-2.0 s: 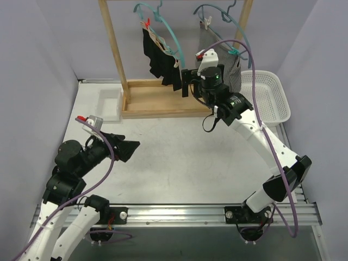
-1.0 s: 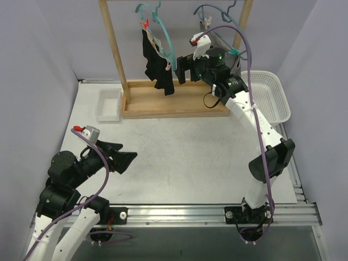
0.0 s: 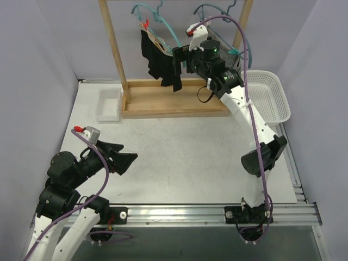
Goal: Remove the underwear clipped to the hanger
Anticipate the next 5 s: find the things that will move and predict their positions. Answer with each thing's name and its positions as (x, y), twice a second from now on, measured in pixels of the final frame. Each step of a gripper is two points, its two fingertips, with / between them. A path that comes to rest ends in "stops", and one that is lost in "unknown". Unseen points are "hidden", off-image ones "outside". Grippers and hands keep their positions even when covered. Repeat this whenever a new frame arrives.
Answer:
light teal hanger: (160, 32) (160, 30) (160, 30) (158, 29) (159, 32) (162, 24) (167, 36) (198, 91) (188, 133) (172, 148) (175, 148)
black underwear with beige waistband: (162, 59) (163, 58) (163, 59) (162, 58) (165, 70) (168, 61) (172, 74) (197, 122) (200, 141) (191, 154) (190, 154)
red clothespin: (146, 24) (147, 23) (148, 23) (146, 21) (147, 34) (149, 24) (151, 34) (182, 87) (177, 132) (160, 142) (162, 140)
pale teal clothespin: (169, 49) (169, 49) (169, 48) (167, 47) (169, 47) (173, 39) (181, 56) (211, 112) (196, 155) (174, 173) (169, 174)
robot's left gripper: (123, 145)/(137, 154) (123, 146)/(137, 154) (123, 146)/(137, 154) (123, 146)/(137, 154) (123, 146)/(137, 154) (122, 145)/(137, 152) (122, 144)/(136, 152) (125, 142)/(138, 150) (132, 141)/(143, 148) (135, 148)/(145, 153) (138, 154)/(147, 157)
robot's right gripper: (173, 63)/(195, 56) (173, 57)/(179, 55) (174, 55)/(177, 54) (172, 55)/(175, 54) (173, 41)/(176, 40) (176, 31)/(180, 30) (186, 50)/(190, 48) (215, 106)/(218, 105) (202, 147)/(205, 146) (179, 174)/(182, 174) (174, 177)/(176, 178)

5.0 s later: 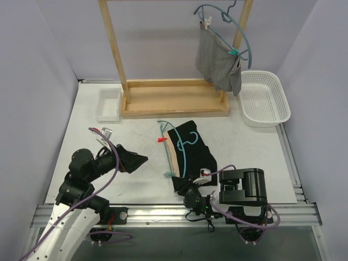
light teal hanger: (175, 148) (177, 150) (175, 150) (171, 154) stops
black underwear with beige waistband: (190, 154) (191, 153) (183, 158) (181, 161) stops
pale teal clothespin: (169, 175) (170, 172) (166, 164) (156, 173) (157, 173) (157, 173) (157, 173) (157, 172) (129, 131) (107, 96) (113, 107)
robot's left gripper: (138, 154)/(147, 157) (146, 164)/(158, 163) (143, 161)/(156, 161) (142, 162)/(155, 161) (144, 173)/(157, 172) (146, 170)/(159, 169) (151, 171)/(159, 171) (156, 169)/(156, 169) (128, 129)/(128, 129) (103, 96)/(103, 96) (99, 97)/(110, 86)
robot's right gripper: (173, 177)/(175, 178) (173, 175)/(177, 178) (164, 173)/(177, 178) (188, 177)/(205, 180) (195, 169)/(196, 169) (176, 167)/(176, 168) (170, 170)/(171, 170) stops

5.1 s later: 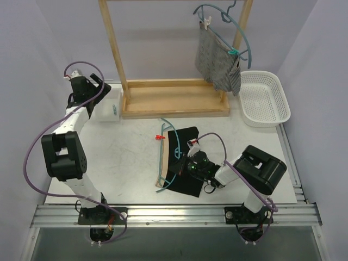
light teal hanger: (172, 154) (172, 154) (172, 154) (172, 154) (174, 151) (179, 150) (185, 151) (185, 151) (184, 152) (179, 155) (175, 160)
black underwear with beige waistband: (182, 162) (182, 162) (182, 162) (183, 160) (186, 153) (192, 152) (199, 154) (200, 154) (198, 154) (193, 156) (188, 160)
red clothespin: (160, 137) (160, 137) (160, 137) (159, 137) (156, 136) (163, 136) (170, 135) (170, 136) (168, 138) (162, 142) (156, 149)
robot's left gripper: (99, 98)/(110, 87) (135, 127)/(148, 121) (144, 141)/(157, 137) (146, 145)/(159, 141) (147, 135)/(160, 130) (141, 142)/(154, 137) (140, 142)/(152, 138) (139, 146)/(152, 142) stops
robot's right gripper: (169, 168)/(170, 168) (171, 167)/(172, 167) (176, 138)/(177, 138) (177, 146)/(178, 146) (176, 142)/(177, 142) (186, 142)/(187, 142) (177, 142)/(185, 141) (177, 147)/(182, 145) (174, 153)/(179, 151) (170, 156)/(176, 154) (167, 164)/(173, 161)

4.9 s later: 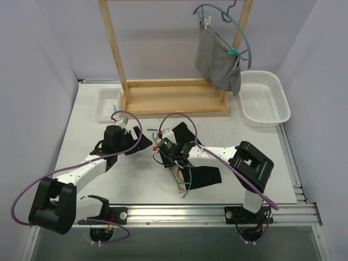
light teal hanger: (176, 159) (175, 160) (174, 159) (174, 159) (174, 156) (174, 153) (174, 153) (174, 153) (178, 152) (184, 153) (181, 156)
black underwear with beige waistband: (189, 159) (188, 160) (188, 160) (187, 159) (186, 159) (186, 158) (186, 158) (186, 158) (187, 158) (185, 159) (182, 161)
red clothespin: (157, 147) (156, 149) (155, 149) (155, 148) (155, 144) (156, 142) (156, 142) (156, 141) (161, 141) (132, 124) (108, 98)
robot's left gripper: (139, 147)/(152, 142) (139, 147)/(151, 142) (138, 147)/(150, 142) (138, 148)/(150, 143) (142, 149)/(153, 143) (147, 137)/(157, 130) (150, 141)/(160, 134) (156, 140)/(160, 137) (158, 139)/(158, 139) (133, 123)/(133, 123) (103, 95)/(103, 95)
robot's right gripper: (167, 162)/(173, 159) (164, 161)/(171, 158) (164, 172)/(169, 169) (165, 169)/(168, 168) (167, 163)/(169, 162) (167, 164)/(169, 163) (168, 164)/(169, 163) (168, 163)/(170, 162) (169, 161)/(171, 161) (176, 161)/(178, 161) (173, 165)/(175, 164)

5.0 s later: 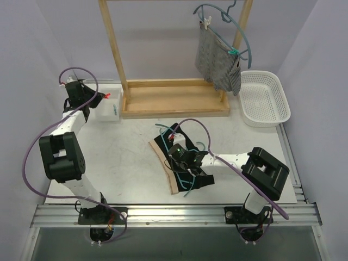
light teal hanger: (181, 157) (178, 157) (175, 158) (174, 161) (176, 164) (177, 164) (176, 162) (170, 161) (163, 147) (162, 144) (158, 140)
red clothespin: (106, 96) (109, 109) hidden hidden hidden hidden hidden hidden hidden hidden hidden
robot's left gripper: (103, 95)/(103, 95) (100, 106)/(109, 94) (117, 120)/(128, 110) (124, 127)/(137, 120) (127, 133)/(139, 126) (129, 137)/(141, 131) (129, 141)/(141, 135) (129, 143)/(141, 138) (128, 140)/(140, 135) (134, 139)/(147, 134) (148, 127)/(148, 127)
robot's right gripper: (173, 165)/(174, 165) (171, 162)/(172, 161) (172, 167)/(174, 166) (169, 173)/(175, 169) (176, 163)/(193, 162) (190, 186)/(203, 190) (186, 189)/(193, 192) (192, 194)/(193, 194) (188, 171)/(190, 171) (192, 166)/(194, 166) (186, 165)/(188, 165)

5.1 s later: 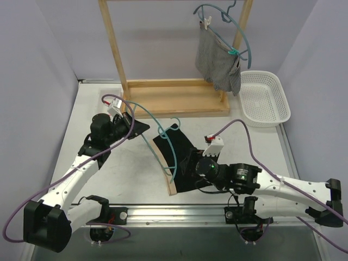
light teal hanger: (157, 139) (155, 133) (154, 130) (163, 114) (173, 74) (170, 34) (180, 27) (180, 30) (183, 27) (188, 25) (191, 26)
robot's left gripper: (149, 125)/(149, 125) (145, 120)/(146, 120) (146, 119)/(146, 119) (146, 123)/(144, 120) (130, 131)/(138, 128) (128, 142)/(139, 139) stops
robot's right gripper: (182, 163)/(197, 164) (182, 169)/(197, 165) (168, 171)/(179, 164) (169, 169)/(171, 167) (167, 117)/(170, 116) (171, 66)/(174, 65) (182, 59)/(185, 59) (181, 63)/(183, 63) (186, 55)/(188, 55) (188, 59)/(190, 59) (180, 80)/(196, 79)

